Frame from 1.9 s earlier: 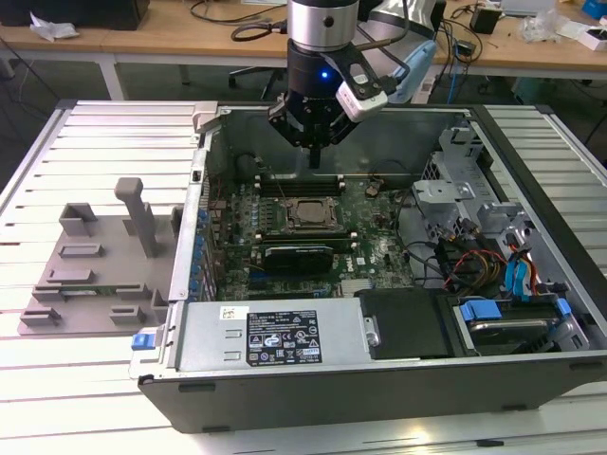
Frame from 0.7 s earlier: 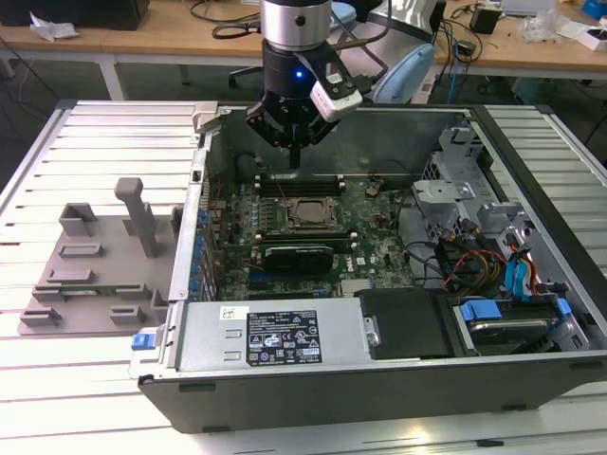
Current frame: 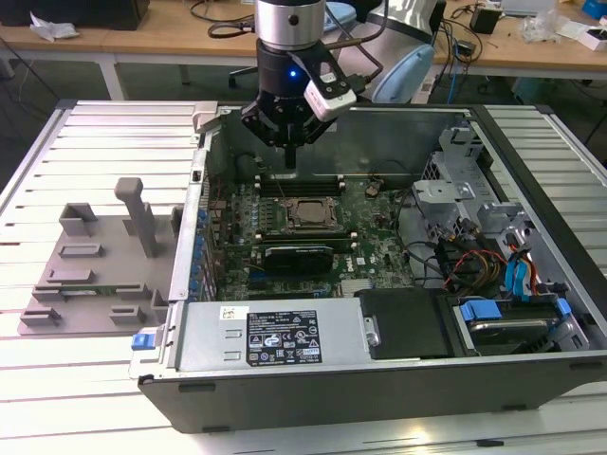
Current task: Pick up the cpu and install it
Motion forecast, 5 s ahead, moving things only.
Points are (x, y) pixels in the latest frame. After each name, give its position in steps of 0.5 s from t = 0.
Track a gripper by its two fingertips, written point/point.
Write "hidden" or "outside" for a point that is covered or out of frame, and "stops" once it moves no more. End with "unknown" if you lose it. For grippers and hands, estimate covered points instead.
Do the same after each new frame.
gripper: (289, 168)/(289, 168) (288, 168)/(288, 168) (288, 167)/(287, 167) (287, 167)/(287, 167) (287, 167)/(286, 167) (286, 167)/(286, 167) (286, 167)/(285, 167) (285, 167)/(285, 167) (285, 166)/(285, 166) (280, 164)/(279, 164) (270, 164)/(269, 165)

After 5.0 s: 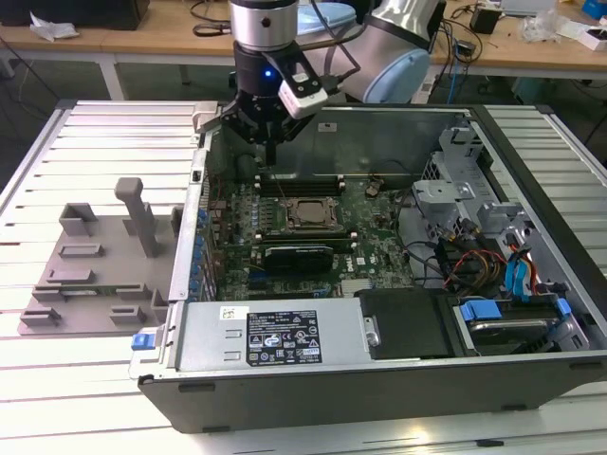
metal CPU socket lever: (280, 187) (280, 187) (280, 187) (280, 187) (282, 186) (284, 185) (286, 185) (295, 187) (304, 190) stops
gripper: (270, 164)/(269, 165) (263, 168)/(262, 168) (262, 173)/(262, 173) (265, 174)/(265, 174) (270, 173)/(270, 173) (274, 173)/(274, 173) (280, 173)/(279, 173) (286, 173)/(286, 173) stops

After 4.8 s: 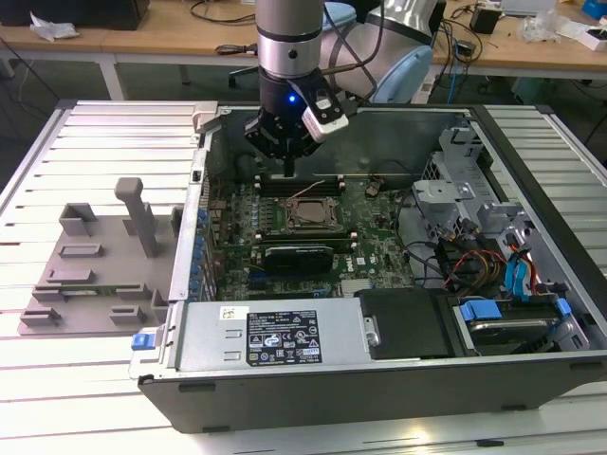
gripper: (287, 176)/(287, 176) (288, 178)/(288, 178) (288, 178)/(288, 178) (288, 182)/(287, 182) (288, 187)/(288, 187) (290, 190)/(289, 190) (293, 191)/(292, 191) (296, 192)/(296, 192) (303, 193)/(303, 193) (309, 194)/(308, 194) (312, 194)/(312, 194)

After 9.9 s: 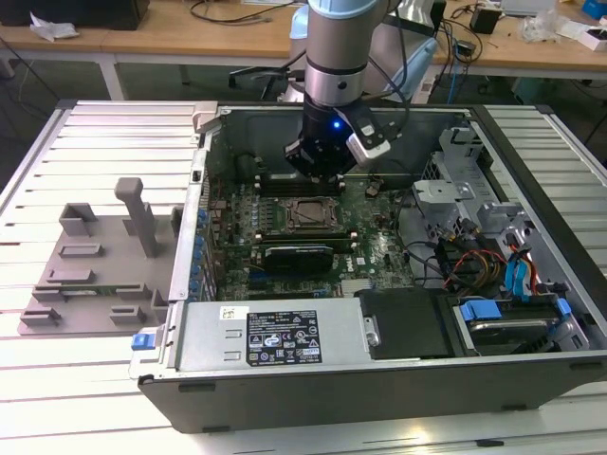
gripper: (320, 192)/(320, 192) (321, 190)/(320, 190) (321, 187)/(321, 187) (322, 184)/(321, 184) (322, 181)/(322, 181) (322, 178)/(322, 178) (323, 175)/(322, 175) (323, 171)/(323, 171) (324, 168)/(323, 168) (324, 164)/(324, 164) (325, 163)/(324, 163)

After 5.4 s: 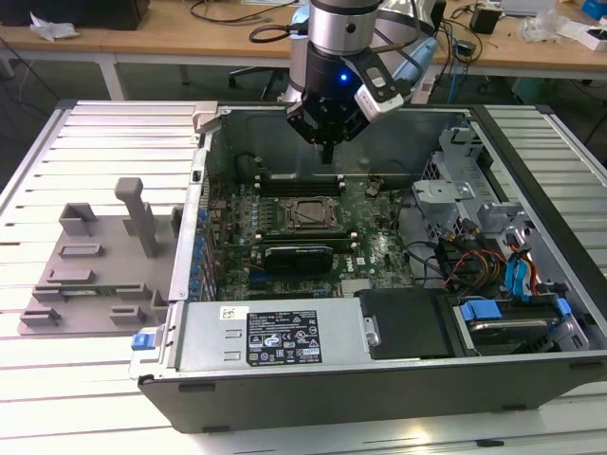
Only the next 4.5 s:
gripper: (325, 163)/(324, 163) (325, 163)/(324, 163) (325, 163)/(324, 163) (325, 165)/(325, 165) (326, 168)/(325, 168) (327, 175)/(326, 175) (329, 187)/(328, 187) (330, 194)/(330, 194) (331, 199)/(330, 199) (331, 203)/(331, 204)

